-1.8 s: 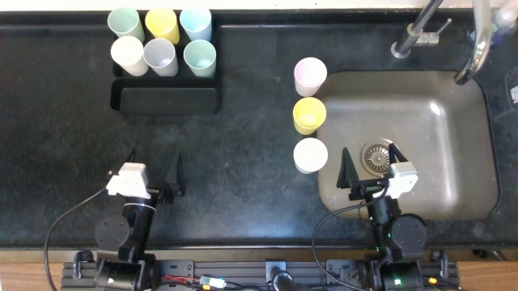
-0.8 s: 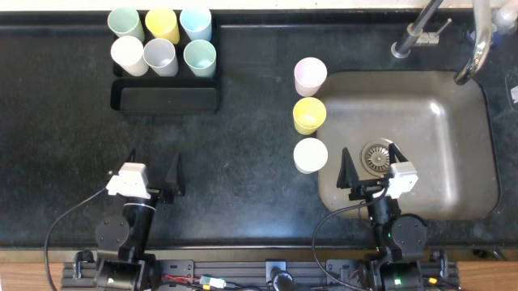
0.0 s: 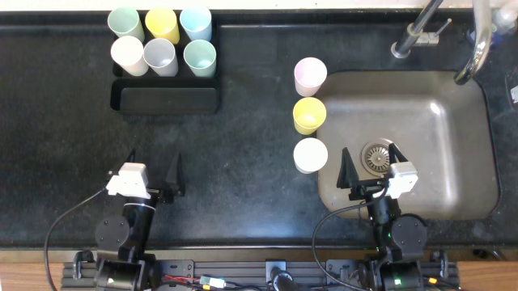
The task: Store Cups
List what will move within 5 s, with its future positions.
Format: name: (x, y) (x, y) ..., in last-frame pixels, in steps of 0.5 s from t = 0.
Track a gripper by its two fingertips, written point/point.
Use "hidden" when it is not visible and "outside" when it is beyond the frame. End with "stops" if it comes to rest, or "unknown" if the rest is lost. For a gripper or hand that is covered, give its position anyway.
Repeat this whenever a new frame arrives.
pink cup: (310, 76) (310, 76) (310, 76) (310, 76) (311, 75) (308, 69) (206, 33) (132, 38) (118, 78) (125, 82) (125, 84)
left gripper: (134, 148)/(179, 152) (134, 148)/(179, 152) (113, 112)/(162, 112) (181, 93)/(217, 97) (250, 74)/(272, 81) (295, 63)/(299, 66) (188, 34)/(194, 36) (113, 40)/(120, 41) (102, 76)/(107, 76) (125, 71)/(134, 74) (168, 53)/(187, 62)

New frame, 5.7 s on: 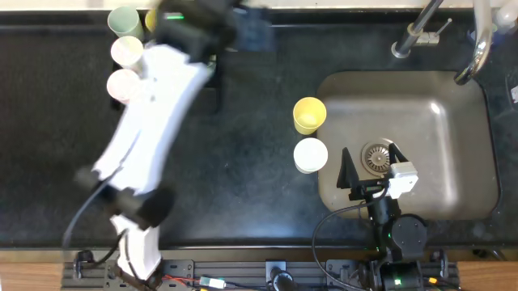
yellow cup: (309, 116) (309, 116) (309, 116) (307, 109) (230, 61) (163, 49) (162, 77) (157, 81) (159, 87) stops
left gripper: (228, 28)/(261, 45) (287, 86)/(316, 99) (295, 105)/(303, 110) (292, 103)/(299, 106) (212, 58)/(218, 61) (145, 48)/(151, 50) (146, 75)/(152, 77) (141, 79)/(147, 80) (140, 81)/(148, 82) (99, 44)/(133, 45) (58, 7)/(119, 7)

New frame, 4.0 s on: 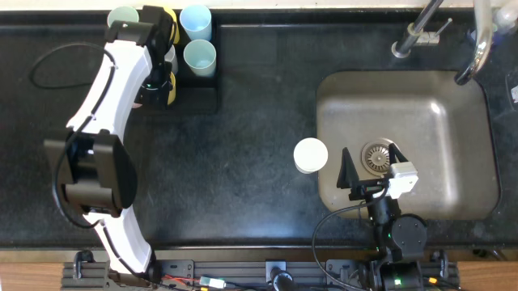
left gripper: (142, 83)/(149, 85) (102, 47)/(134, 47) (61, 10)/(120, 10) (91, 113)/(148, 114) (118, 141)/(169, 145) (133, 146)/(178, 151) stops
right gripper: (345, 147)/(392, 143) (345, 147)/(392, 143) (345, 147)/(392, 143) (345, 147)/(392, 143) (345, 147)/(392, 143) (345, 147)/(392, 143) (345, 147)/(392, 143) (345, 143)/(394, 140) (344, 136)/(398, 135) (324, 147)/(365, 143) (317, 148)/(338, 144)

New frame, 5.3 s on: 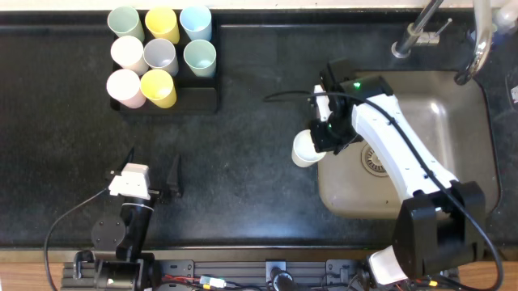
white cup: (308, 148) (228, 69) (202, 77) (200, 90) (199, 90) stops
right gripper: (318, 145)/(325, 143) (243, 69)/(249, 66) (212, 75)/(218, 72) (207, 88)/(214, 84) (236, 74)/(257, 67) (272, 55)/(310, 44) (308, 36)/(364, 20) (367, 102)/(421, 92) (357, 141)/(409, 137) (345, 146)/(394, 140) (342, 148)/(391, 142)

